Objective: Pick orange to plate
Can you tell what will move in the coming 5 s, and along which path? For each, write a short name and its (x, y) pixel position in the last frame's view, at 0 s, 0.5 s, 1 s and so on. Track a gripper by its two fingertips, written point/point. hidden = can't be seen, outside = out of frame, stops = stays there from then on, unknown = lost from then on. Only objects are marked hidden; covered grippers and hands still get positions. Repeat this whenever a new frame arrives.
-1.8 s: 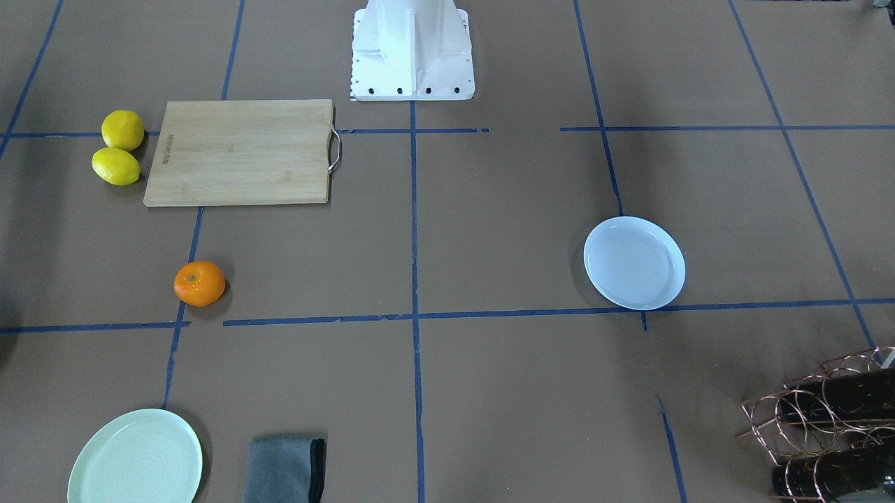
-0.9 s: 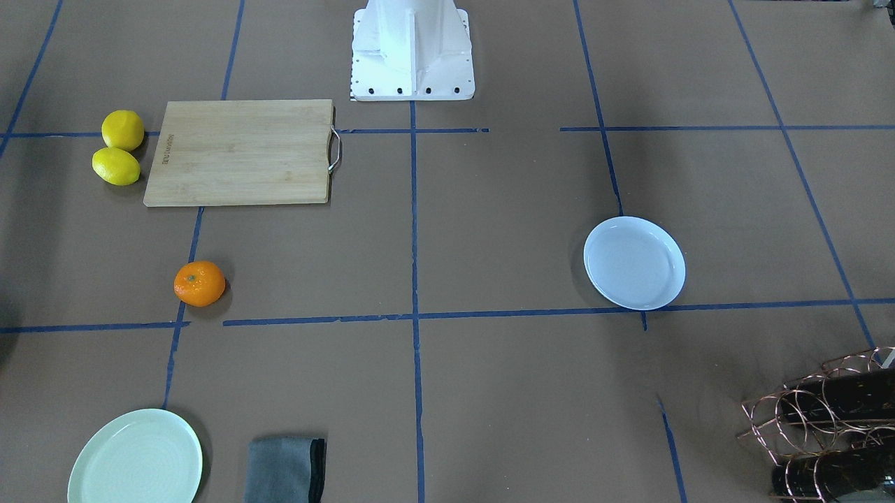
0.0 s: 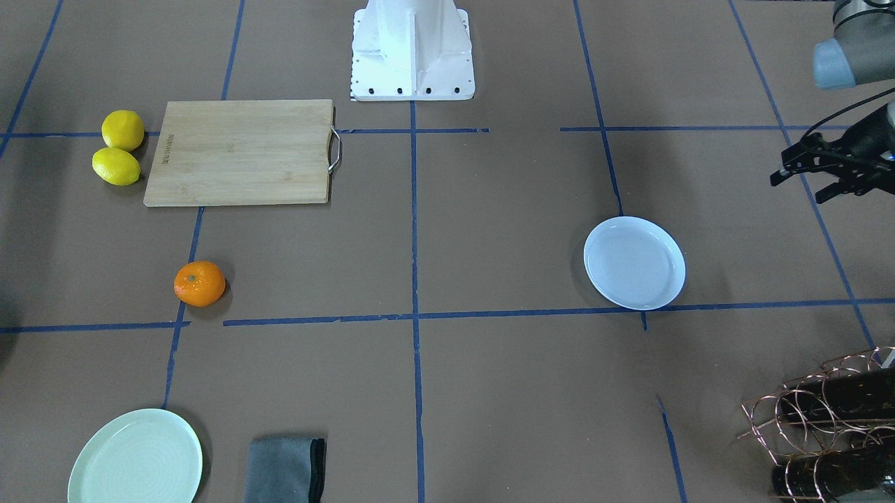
pale blue plate: (635, 263) (635, 263) (635, 263) (629, 263) (595, 268) (561, 273) (504, 264) (433, 247) (407, 242) stops
robot's left gripper: (813, 196)/(771, 179) (711, 229)/(675, 223) (690, 244)/(661, 242) (681, 251)/(662, 250) (665, 255)/(664, 255) (587, 261)/(587, 261) (469, 231)/(468, 231) (451, 230)/(450, 230) (455, 233)/(454, 233) (478, 230)/(444, 232) (484, 228)/(443, 230)
robot's right gripper: outside outside outside outside outside outside outside outside outside (112, 227)/(56, 252) (190, 256)/(133, 267)

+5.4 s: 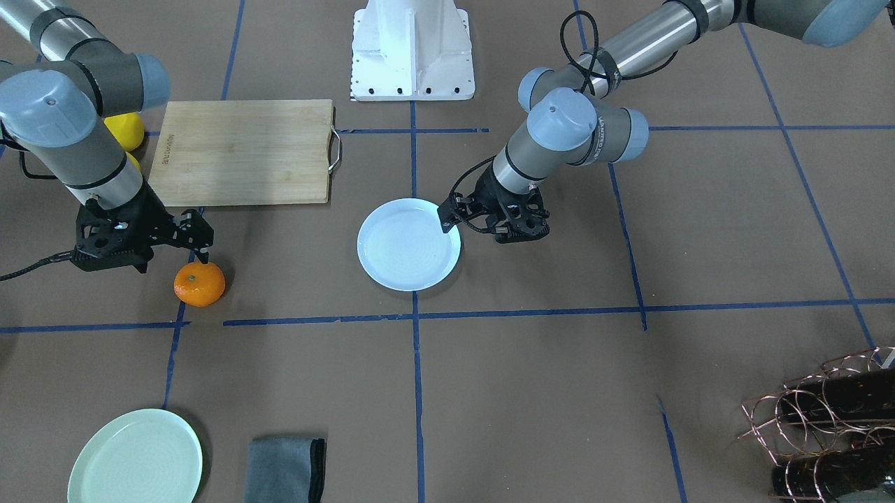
orange: (200, 284) (200, 284) (201, 283) (203, 283) (207, 281) (301, 254) (367, 236) (379, 237) (391, 237) (400, 238) (400, 238)
robot's left gripper: (484, 227)/(443, 230) (481, 224)/(441, 227) (482, 224)/(441, 227) (485, 222)/(445, 224) (486, 219)/(446, 221) (506, 197)/(466, 196) (531, 181)/(492, 178) (533, 180)/(495, 178) (534, 181)/(496, 178) (533, 181)/(495, 178) (543, 173)/(505, 171)
robot's right gripper: (212, 267)/(156, 274) (218, 276)/(163, 281) (225, 283)/(171, 289) (227, 288)/(175, 296) (230, 285)/(186, 292) (332, 255)/(291, 257) (415, 240)/(376, 240) (422, 240)/(384, 240) (419, 245)/(381, 245) (426, 243)/(379, 243) (409, 221)/(361, 224)

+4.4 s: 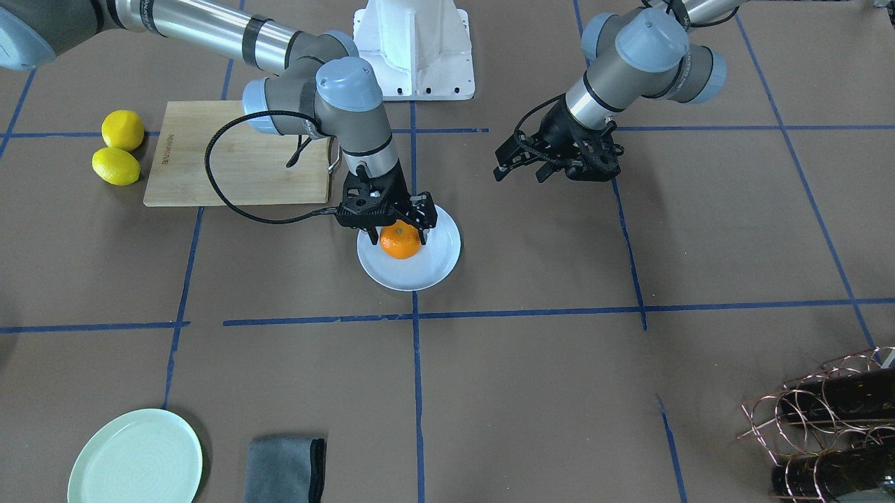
robot's left gripper: (533, 181)/(495, 178) (537, 177)/(499, 174) (591, 165)/(553, 160) (724, 182)/(679, 171) outside/(864, 163) outside outside outside outside outside outside/(893, 138)
robot's right gripper: (424, 244)/(380, 244) (420, 229)/(372, 232) (308, 206)/(259, 208) (61, 212)/(3, 220) outside outside outside outside stops

